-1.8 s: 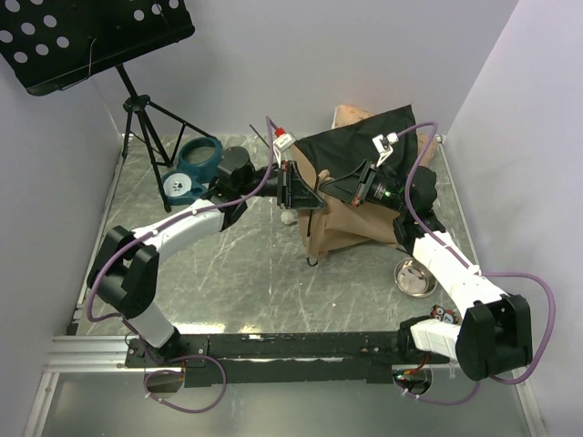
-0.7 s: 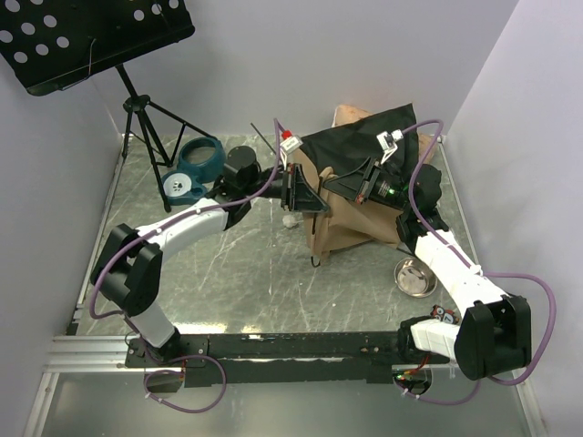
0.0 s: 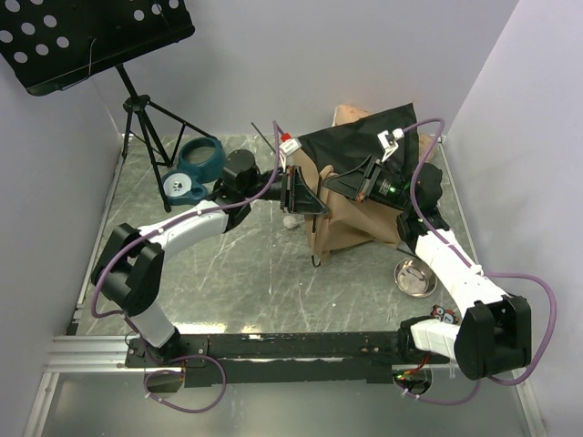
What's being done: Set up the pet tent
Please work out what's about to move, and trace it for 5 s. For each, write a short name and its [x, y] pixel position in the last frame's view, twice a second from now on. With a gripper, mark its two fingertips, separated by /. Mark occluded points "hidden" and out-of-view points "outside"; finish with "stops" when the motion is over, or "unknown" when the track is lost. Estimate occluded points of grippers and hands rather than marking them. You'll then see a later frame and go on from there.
robot's left gripper: [329, 214]/[329, 215] [330, 215]/[330, 215] [328, 228]/[328, 228] [326, 232]/[326, 232] [330, 235]/[330, 235] [330, 238]/[330, 238] [328, 243]/[328, 244] [325, 241]/[325, 241] [324, 240]/[324, 241] [312, 205]/[312, 205] [339, 236]/[340, 238]
robot's right gripper: [325, 180]/[325, 180] [324, 181]/[324, 181] [323, 196]/[323, 196] [325, 206]/[325, 206] [326, 206]/[326, 206] [330, 218]/[329, 216] [331, 221]/[332, 198] [325, 225]/[326, 200] [319, 225]/[319, 207] [338, 200]/[349, 167] [350, 185]/[367, 159]

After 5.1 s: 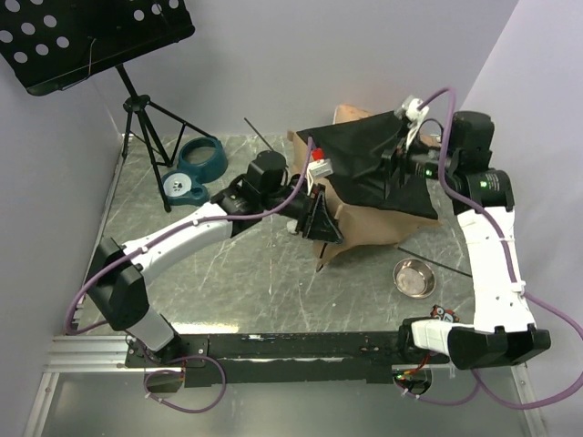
tan and black pet tent with poles: [361, 186] [354, 180] [335, 173] [317, 173] [307, 177] [307, 180] [307, 183] [306, 183] [299, 191] [316, 162] [339, 135]
robot's left gripper: [343, 237]/[343, 241] [305, 192]/[306, 215] [262, 175]/[270, 193] [241, 166]/[246, 171] [231, 156]/[231, 157] [233, 161]/[234, 164] [232, 169]/[232, 174] [229, 162]/[231, 185] [186, 136]/[200, 158] [220, 152]/[228, 179] [249, 143]/[254, 173]
robot's right gripper: [352, 178]/[369, 153] [338, 218]/[349, 192] [341, 220]/[353, 192] [369, 214]/[395, 174] [374, 195]/[405, 161] [339, 211]/[352, 187] [323, 217]/[337, 192] [326, 207]/[326, 206] [337, 200]/[337, 200] [366, 159]/[366, 159] [384, 133]/[384, 133]

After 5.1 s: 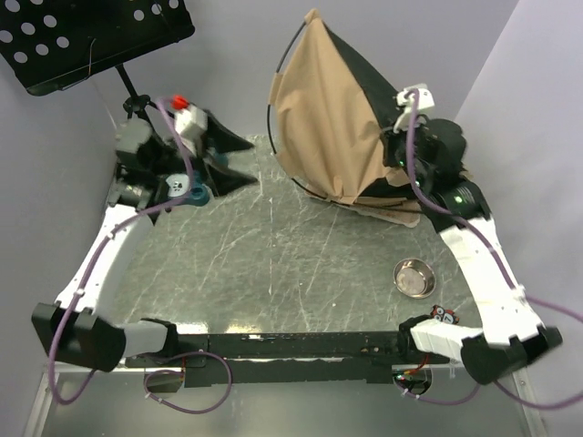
tan and black pet tent with poles: [342, 132] [331, 135] [328, 136] [322, 155] [323, 157] [321, 158] [318, 160] [309, 171] [303, 177] stops
robot's left gripper: [256, 148]/[259, 180] [342, 187]/[336, 223] [369, 213]/[363, 230] [358, 215]/[358, 215] [320, 199]/[320, 199] [318, 198]/[318, 198] [321, 190]/[321, 190] [315, 187]/[315, 187] [302, 223]/[302, 223] [306, 226]/[306, 226] [310, 219]/[310, 219]
robot's right gripper: [381, 134]/[381, 134] [347, 142]/[347, 142] [344, 141]/[344, 141] [323, 148]/[349, 139] [340, 207]/[354, 175] [325, 216]/[336, 184] [322, 197]/[322, 197] [321, 192]/[321, 192] [323, 182]/[323, 182] stops

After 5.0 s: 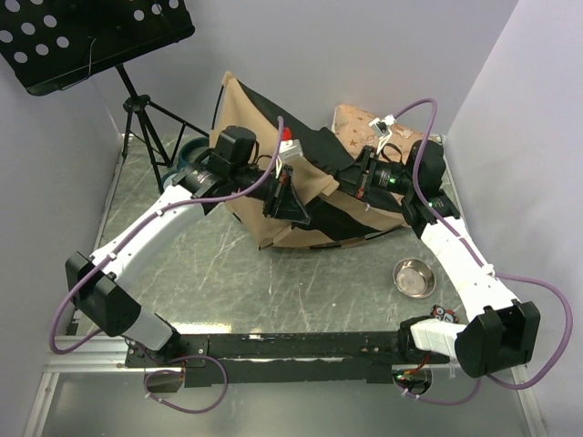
tan and black pet tent with poles: [301, 176] [301, 176] [301, 176] [300, 175] [298, 176] [296, 177] [298, 172] [313, 164] [312, 163] [310, 177] [303, 194]
robot's left gripper: [310, 219]/[310, 219] [312, 216]/[312, 216] [306, 213]/[306, 213] [310, 204]/[310, 204] [306, 204]/[306, 204] [300, 211]/[300, 211] [314, 178]/[314, 178] [320, 155]/[320, 155] [323, 155]/[323, 155] [318, 186]/[318, 186] [349, 244]/[350, 248]
robot's right gripper: [322, 181]/[322, 181] [321, 181]/[321, 181] [321, 182]/[321, 182] [315, 194]/[315, 194] [311, 203]/[318, 186] [330, 223]/[337, 190] [328, 230]/[335, 207] [298, 237]/[305, 216] [302, 242]/[306, 233] [319, 259]/[326, 222] [366, 208]/[398, 177]

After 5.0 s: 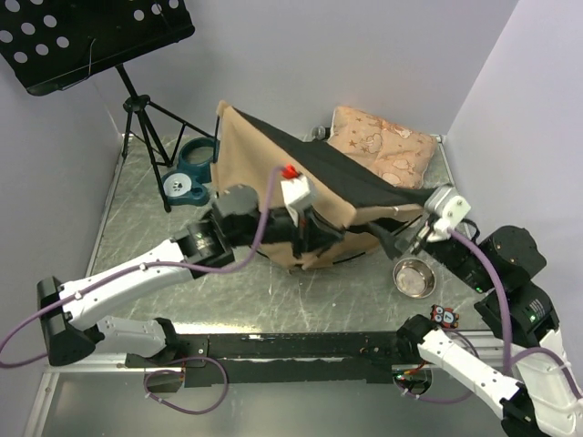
tan and black pet tent with poles: [303, 193] [295, 205] [303, 216] [307, 219] [303, 227] [299, 234] [299, 235] [300, 229] [306, 183] [309, 165] [306, 190]
robot's left gripper: [345, 236]/[345, 238] [335, 263]/[326, 300] [219, 124]/[231, 144] [216, 156]/[227, 175] [178, 92]/[199, 104] [211, 148]/[224, 163] [206, 137]/[218, 164] [237, 145]/[245, 171] [240, 144]/[240, 144] [249, 111]/[249, 111] [273, 127]/[273, 127]
robot's right gripper: [363, 216]/[392, 184] [333, 211]/[351, 175] [338, 256]/[345, 227] [347, 255]/[351, 240] [352, 254]/[352, 254] [355, 267]/[355, 267] [354, 263]/[354, 263] [354, 263]/[354, 263] [356, 236]/[355, 233] [390, 232]/[401, 196] [360, 199]/[382, 162]

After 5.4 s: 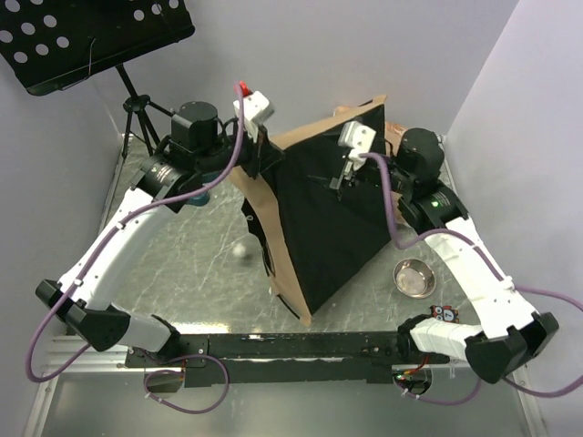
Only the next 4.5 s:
tan and black pet tent with poles: [314, 206] [325, 221] [329, 228] [332, 231] [331, 232] [334, 230] [336, 229] [357, 198] [357, 192] [355, 190]
steel pet bowl: [414, 278] [414, 278] [416, 280] [419, 283] stops
robot's left gripper: [285, 154]/[285, 154] [297, 182]/[297, 182] [266, 164]/[269, 205] [262, 197]/[255, 232] [261, 211]/[261, 213] [263, 209]/[263, 209] [266, 206]/[266, 207] [229, 135]/[253, 188] [251, 151]/[269, 201] [239, 128]/[243, 132]
robot's right gripper: [307, 176]/[323, 136] [292, 188]/[295, 169] [296, 202]/[296, 202] [295, 203]/[295, 203] [293, 205]/[293, 204] [276, 243]/[276, 199] [275, 205]/[275, 205] [297, 162]/[297, 162] [294, 183]/[294, 183] [295, 182]/[295, 182]

